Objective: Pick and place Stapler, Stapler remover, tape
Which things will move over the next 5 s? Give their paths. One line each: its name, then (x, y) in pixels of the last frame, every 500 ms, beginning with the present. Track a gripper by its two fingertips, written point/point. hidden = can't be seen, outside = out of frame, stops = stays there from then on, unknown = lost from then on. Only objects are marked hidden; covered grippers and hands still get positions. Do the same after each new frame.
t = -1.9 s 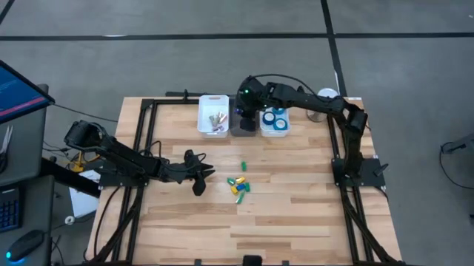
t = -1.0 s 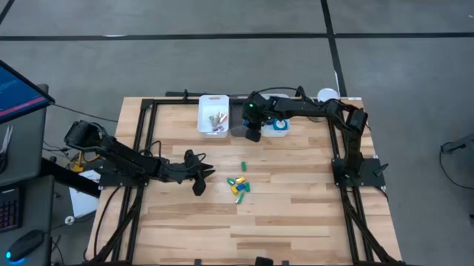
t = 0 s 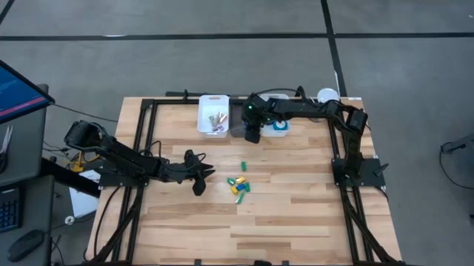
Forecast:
robot's left gripper: (214, 167)/(215, 171) (213, 171)/(215, 175) (220, 169)/(220, 173) (223, 167)/(222, 171) (219, 172)/(218, 179) (216, 178)/(214, 185) (231, 178)/(228, 186) (232, 177)/(230, 185) (233, 174)/(229, 185) (232, 177)/(228, 187) (233, 181)/(230, 189)
robot's right gripper: (246, 129)/(247, 123) (244, 127)/(245, 121) (266, 166)/(269, 160) (266, 177)/(270, 172) (250, 187)/(254, 181) (245, 202)/(248, 195) (249, 204)/(251, 199) stops

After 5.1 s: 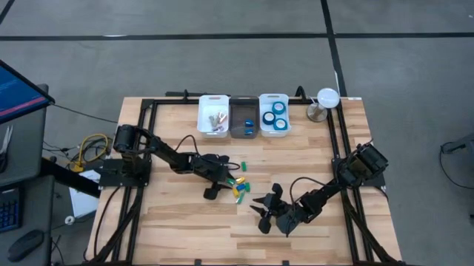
small green stapler: (231, 182) (230, 183) (230, 184) (231, 161) (233, 142) (236, 130) (240, 119) stops
robot's left gripper: (233, 181)/(230, 189) (232, 183)/(230, 187) (232, 184)/(230, 187) (235, 177)/(234, 180) (235, 130)/(236, 133) (242, 112)/(242, 115) (242, 111)/(242, 113) (244, 111)/(245, 116) (242, 108)/(243, 114) (236, 100)/(237, 108) (233, 152)/(233, 160)
robot's right gripper: (251, 206)/(253, 201) (251, 207)/(253, 202) (251, 207)/(253, 202) (251, 207)/(253, 202) (250, 207)/(253, 202) (252, 199)/(254, 194) (257, 191)/(260, 186) (258, 184)/(261, 180) (258, 186)/(261, 181) (257, 186)/(260, 182) (253, 196)/(256, 192)

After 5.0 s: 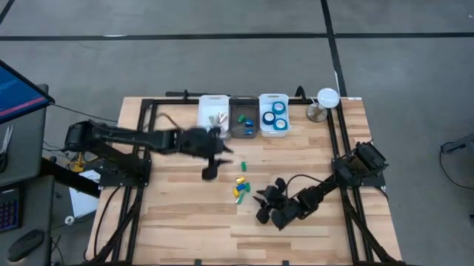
robot's left gripper: (233, 152)/(233, 160) (227, 186)/(226, 194) (224, 196)/(224, 203) (225, 183)/(227, 190) (222, 184)/(223, 191) (225, 175)/(226, 182) (213, 170)/(213, 178) stops
robot's right gripper: (253, 196)/(256, 192) (256, 202)/(259, 198) (252, 210)/(255, 205) (245, 201)/(248, 197) (247, 209)/(248, 206) (242, 172)/(243, 171) (238, 168)/(240, 166) (235, 168)/(240, 162) (242, 166)/(247, 161) (239, 168)/(244, 164) (240, 170)/(244, 166)

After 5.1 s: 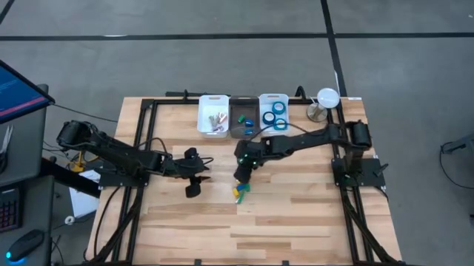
small green stapler: hidden hidden hidden hidden hidden hidden (237, 117) (240, 121) (240, 126) hidden (239, 134)
robot's right gripper: (238, 170)/(241, 165) (238, 161)/(236, 156) (239, 165)/(237, 154) (241, 163)/(238, 153) (242, 164)/(241, 158) (243, 162)/(243, 159) (238, 121)/(239, 118) (241, 124)/(243, 122) (240, 130)/(242, 126) (238, 129)/(242, 122) (247, 132)/(250, 125)

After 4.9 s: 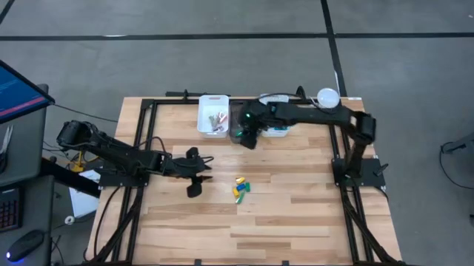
small yellow stapler: (240, 180) (240, 180) (240, 180) (238, 178) (236, 176) (236, 175) (237, 173) (237, 165) (235, 144) (238, 127) (240, 116)
robot's left gripper: (211, 170)/(212, 177) (223, 178)/(222, 185) (242, 174)/(242, 181) (243, 173)/(245, 180) (239, 171)/(240, 178) (235, 171)/(236, 177) (235, 174)/(236, 177) (239, 167)/(239, 170) (234, 143)/(234, 146) (232, 107)/(233, 110) (241, 119)/(241, 121)
robot's right gripper: (243, 131)/(245, 123) (263, 160)/(266, 153) (264, 186)/(267, 178) (261, 199)/(264, 191) (259, 200)/(262, 192) (259, 200)/(262, 192) (259, 200)/(262, 192) (259, 200)/(262, 192) (257, 200)/(261, 192) (255, 193)/(259, 186) (254, 190)/(258, 183)

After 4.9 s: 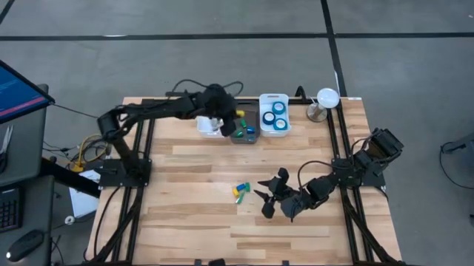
small yellow stapler: (240, 113) (242, 126) stops
robot's left gripper: (239, 114)/(240, 117) (241, 126)/(242, 129) (239, 121)/(240, 125) (237, 117)/(240, 125) (229, 127)/(231, 136) (223, 170)/(223, 178) (234, 188)/(231, 195) (237, 191)/(234, 197) (236, 194)/(233, 199) stops
robot's right gripper: (254, 190)/(258, 182) (255, 190)/(258, 183) (254, 190)/(258, 184) (254, 190)/(258, 184) (253, 197)/(256, 191) (249, 192)/(251, 188) stops

